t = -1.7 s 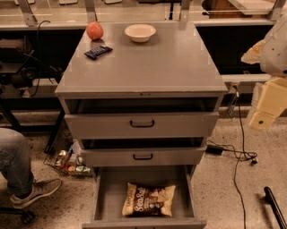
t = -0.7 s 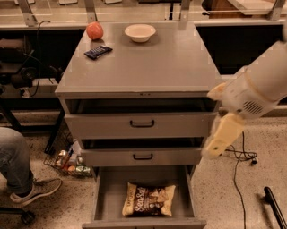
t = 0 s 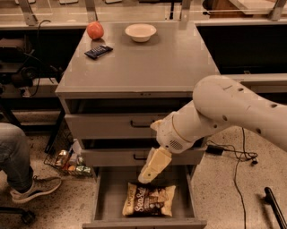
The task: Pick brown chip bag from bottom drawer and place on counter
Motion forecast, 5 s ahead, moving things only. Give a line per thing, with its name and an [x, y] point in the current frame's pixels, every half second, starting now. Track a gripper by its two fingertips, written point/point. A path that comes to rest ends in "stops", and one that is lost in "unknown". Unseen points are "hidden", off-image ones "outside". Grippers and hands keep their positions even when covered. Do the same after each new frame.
robot gripper: [142, 180]/[151, 127] [142, 182]/[151, 128] [142, 189]/[152, 137] [142, 198]/[152, 150] [143, 200]/[150, 155] [152, 201]/[153, 159] [160, 204]/[162, 164] [165, 207]/[168, 168] [165, 211]/[169, 172] [162, 214]/[167, 178] [156, 215]/[162, 181]

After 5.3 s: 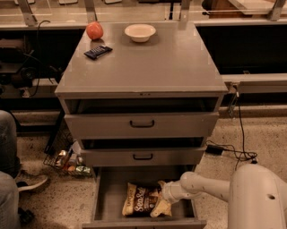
brown chip bag: [149, 200] [149, 200] [149, 200] [149, 200] [149, 200] [149, 199] [150, 199] [156, 200] [162, 203] [168, 201] [175, 189]
robot gripper: [152, 216]/[159, 182] [151, 213]/[157, 181] [149, 212]/[156, 180] [150, 212]/[156, 180] [150, 209]/[155, 184] [151, 205]/[154, 189] [152, 201]/[152, 194] [158, 202]/[159, 196] [164, 205]/[165, 198] [171, 204]/[172, 196] [178, 193]/[179, 184]

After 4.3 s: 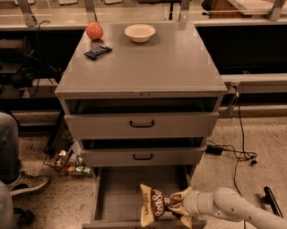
brown chip bag: [166, 205] [172, 193] [179, 181] [184, 171] [184, 163] [184, 155] [190, 132] [199, 104] [202, 98] [195, 74] [185, 55]
robot gripper: [168, 207]/[169, 200] [176, 196]/[176, 188] [183, 186]/[184, 176] [188, 176]/[189, 166] [188, 168]/[189, 158] [188, 161]/[190, 150] [194, 138]/[196, 127] [203, 112]/[205, 101] [206, 106]/[208, 94] [198, 80]/[199, 69] [189, 60]/[190, 50]

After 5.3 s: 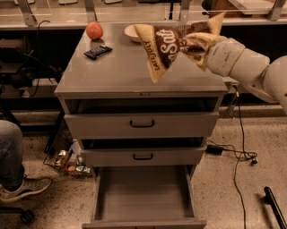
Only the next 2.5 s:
brown chip bag: [178, 44] [172, 40] [166, 38] [163, 40] [163, 46] [164, 52]
robot gripper: [182, 49]/[183, 39] [175, 43]/[176, 33] [170, 40]/[171, 31] [168, 43]/[171, 27] [173, 52]/[181, 17] [179, 62]/[192, 7]

